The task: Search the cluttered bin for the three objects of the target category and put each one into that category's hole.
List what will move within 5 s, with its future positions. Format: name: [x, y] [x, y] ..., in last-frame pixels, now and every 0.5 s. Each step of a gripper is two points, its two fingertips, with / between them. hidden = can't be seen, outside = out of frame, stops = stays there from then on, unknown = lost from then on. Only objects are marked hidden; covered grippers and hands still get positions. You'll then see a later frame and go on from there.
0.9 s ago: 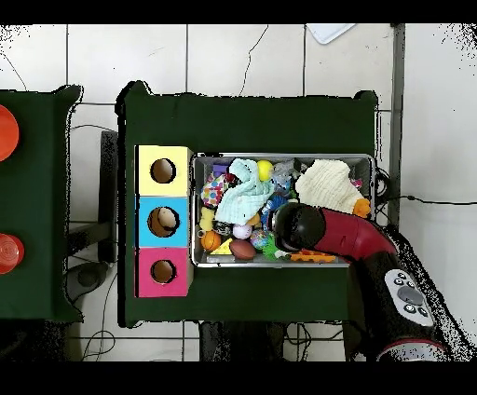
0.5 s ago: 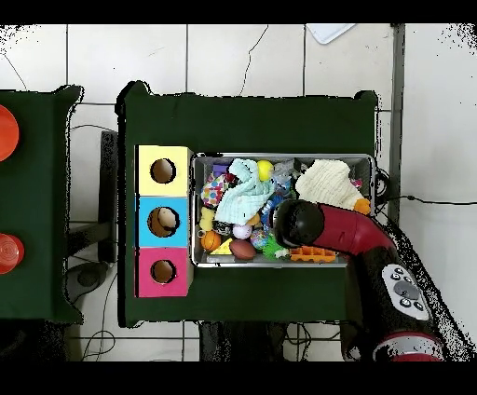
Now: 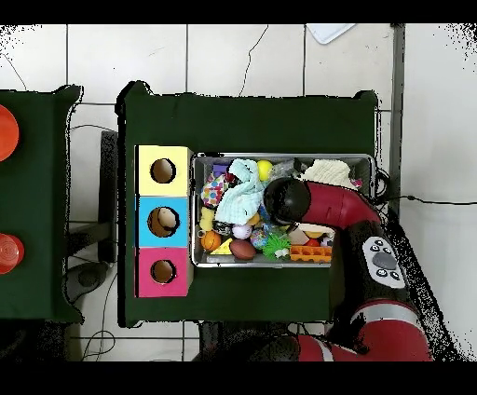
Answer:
gripper: [278, 197]/[292, 197] [275, 189]/[289, 189] [285, 188]/[286, 188] [285, 188]/[286, 188] [283, 187]/[284, 187] [278, 177]/[279, 177] [280, 168]/[280, 168] [273, 165]/[273, 165] [258, 158]/[258, 158] [243, 158]/[258, 157] [246, 162]/[262, 162]

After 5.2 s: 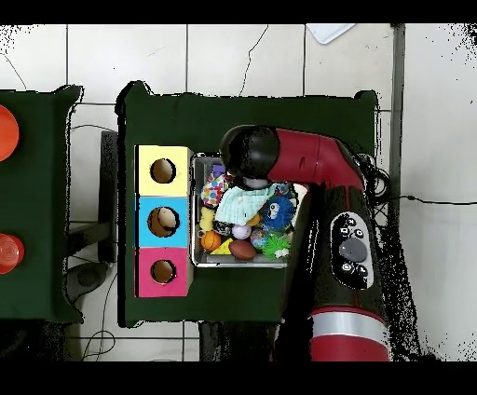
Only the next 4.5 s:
gripper: [252, 164]/[268, 163] [270, 168]/[286, 168] [276, 171]/[292, 172] [274, 173]/[289, 174] [271, 176]/[286, 177] [269, 180]/[284, 180] [269, 178]/[283, 179] [274, 175]/[288, 175] stops

